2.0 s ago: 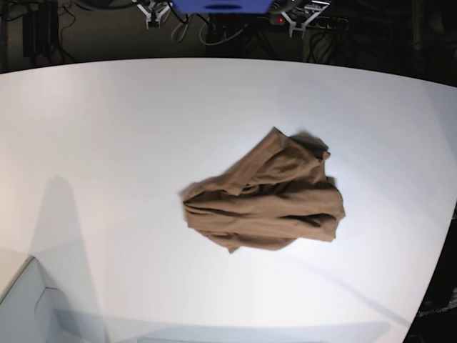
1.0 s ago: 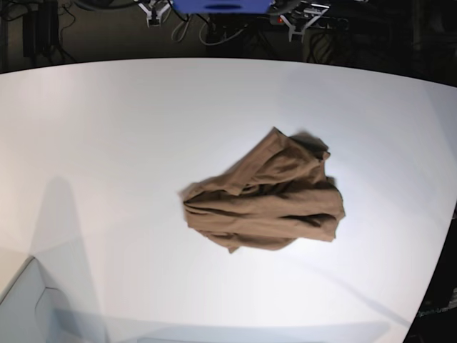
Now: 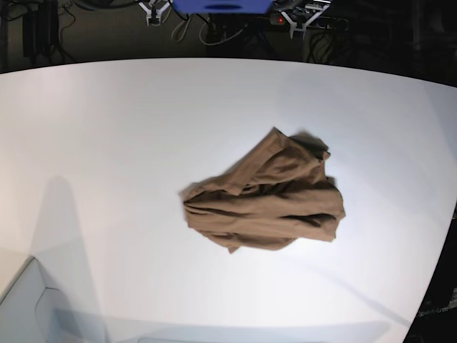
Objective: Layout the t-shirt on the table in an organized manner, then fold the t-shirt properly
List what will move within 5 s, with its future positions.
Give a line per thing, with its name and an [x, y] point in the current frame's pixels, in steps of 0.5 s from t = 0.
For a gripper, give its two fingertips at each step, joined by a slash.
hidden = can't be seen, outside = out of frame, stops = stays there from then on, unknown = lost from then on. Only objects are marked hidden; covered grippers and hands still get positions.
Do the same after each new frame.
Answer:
brown t-shirt: [270, 197] [270, 197] [270, 197] [270, 197] [270, 197] [270, 197] [270, 197] [270, 197] [270, 196] [266, 190] [246, 178]
robot's left gripper: [291, 9]/[291, 9] [311, 6]/[311, 6] [353, 33]/[353, 33] [380, 69]/[380, 69] [402, 76]/[402, 76] [416, 72]/[395, 79] [417, 72]/[395, 79] [417, 73]/[395, 80] [417, 73]/[395, 80] [418, 77]/[396, 85] [423, 120]/[400, 129]
robot's right gripper: outside outside [129, 18]/[128, 18] [149, 74]/[148, 74] [252, 108]/[250, 110] [299, 127]/[281, 138] [280, 143]/[263, 152] [287, 143]/[270, 152] [284, 143]/[268, 152] [262, 155]/[260, 156] [206, 118]/[204, 119]

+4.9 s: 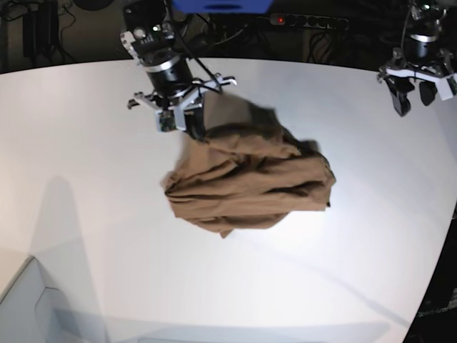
brown t-shirt: [246, 179] [246, 175] [245, 170] [244, 168] [245, 169] [259, 197] [258, 202] [253, 201] [250, 200] [253, 210] [254, 216]
robot's left gripper: [422, 107]/[400, 115] [378, 179]/[355, 185] [341, 177]/[319, 183] [316, 172]/[298, 175] [303, 203]/[302, 204] [295, 305]/[293, 305] outside [262, 339]/[242, 341] [306, 235]/[287, 234] [346, 170]/[328, 172] [332, 140]/[314, 141]
robot's right gripper: [202, 136]/[200, 137] [207, 104]/[205, 104] [207, 104]/[205, 104] [207, 103]/[205, 104] [208, 103]/[205, 104] [202, 100]/[199, 101] [196, 94]/[194, 95] [196, 94]/[194, 94] [195, 101]/[193, 102] [176, 143]/[174, 143] [184, 195]/[181, 195]

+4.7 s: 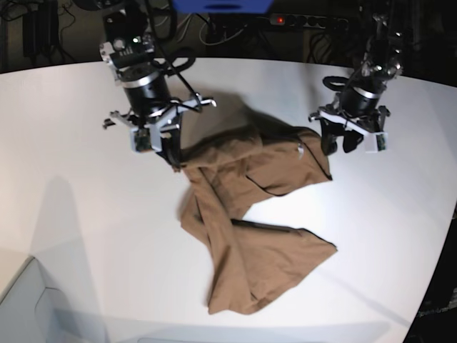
brown t-shirt: [254, 214] [254, 218] [253, 221] [263, 227] [283, 236] [308, 261] [340, 287] [358, 274] [346, 258] [321, 254] [253, 239]
robot's left gripper: [342, 155]/[324, 156] [332, 139]/[314, 140] [312, 143]/[295, 143] [321, 164]/[320, 164] [410, 233]/[409, 233] [448, 297]/[448, 297] outside outside outside outside outside
robot's right gripper: [177, 162]/[175, 162] [184, 198]/[181, 198] [183, 189]/[181, 189] [172, 188]/[170, 188] [172, 163]/[169, 163] [160, 193]/[159, 193] [176, 289]/[174, 289] outside [139, 335]/[136, 335] [149, 334]/[148, 334] [132, 226]/[130, 226]

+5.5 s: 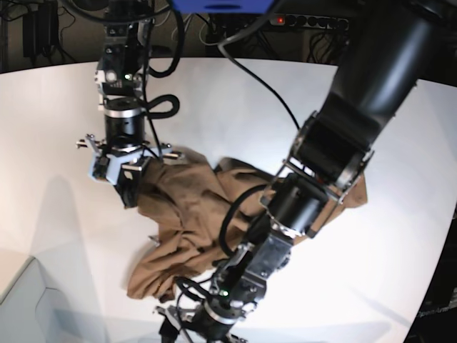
brown t-shirt: [228, 218] [225, 222] [225, 222] [225, 222] [240, 222] [251, 227] [253, 229] [254, 229] [254, 229] [256, 229] [261, 226]
robot's left gripper: outside [302, 258]/[271, 246] [376, 175]/[347, 171] [362, 173]/[335, 166] [374, 216]/[372, 215] [378, 309]/[377, 309] [376, 326]/[355, 328] [385, 251]/[354, 256] [324, 148]/[293, 144] [328, 176]/[298, 173] [372, 167]/[370, 167]
robot's right gripper: [132, 205]/[130, 204] [119, 206]/[118, 205] [120, 210]/[119, 210] [121, 208]/[119, 208] [121, 208]/[119, 208] [124, 199]/[123, 199] [125, 188]/[124, 188] [128, 187]/[126, 187] [127, 187]/[126, 187] [125, 188]/[124, 188] [109, 191]/[108, 191]

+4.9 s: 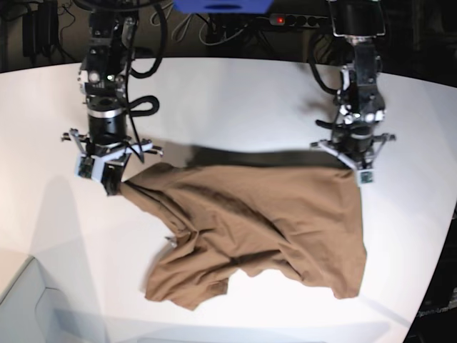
brown t-shirt: [258, 229] [271, 217] [284, 194] [284, 194] [284, 194] [284, 194] [279, 194] [267, 192] [254, 191] [249, 191] [248, 191]
robot's left gripper: [346, 168]/[343, 168] [414, 177]/[411, 177] [415, 138]/[407, 139] outside/[435, 156] [448, 135]/[426, 142] [446, 132]/[425, 139] [441, 123]/[420, 131] [441, 128]/[420, 135] [429, 123]/[400, 134] [403, 101]/[379, 113] [375, 122]/[368, 125]
robot's right gripper: [115, 192]/[114, 192] [127, 155]/[125, 154] [164, 120]/[154, 119] [175, 130]/[153, 129] [202, 170]/[180, 173] [198, 184]/[177, 187] [184, 180]/[182, 180] [109, 176]/[108, 175] [100, 179]/[88, 173] [110, 143]/[93, 132] [150, 112]/[131, 105]

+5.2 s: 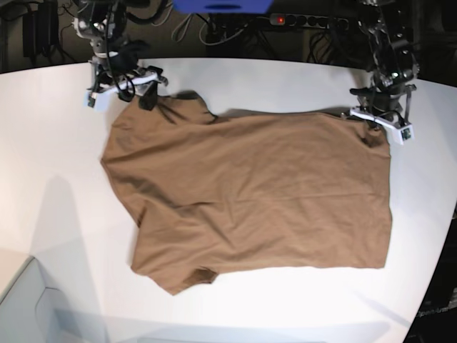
brown t-shirt: [248, 191] [253, 214] [256, 240] [234, 292] [208, 315] [219, 265] [229, 229] [231, 222] [232, 214] stops
robot's left gripper: [372, 124]/[370, 125] [382, 134]/[381, 135] [429, 259]/[428, 259] outside outside [370, 289]/[368, 289] [370, 189]/[365, 189] [413, 167]/[387, 169] [400, 137]/[378, 144] [392, 150]/[372, 157] [379, 173]/[378, 173]
robot's right gripper: [151, 109]/[133, 101] [144, 119]/[143, 119] [135, 230]/[134, 230] outside outside [110, 242]/[110, 241] [143, 154]/[142, 153] [145, 130]/[145, 130] [154, 130]/[153, 129] [160, 127]/[159, 127] [157, 127]/[156, 127]

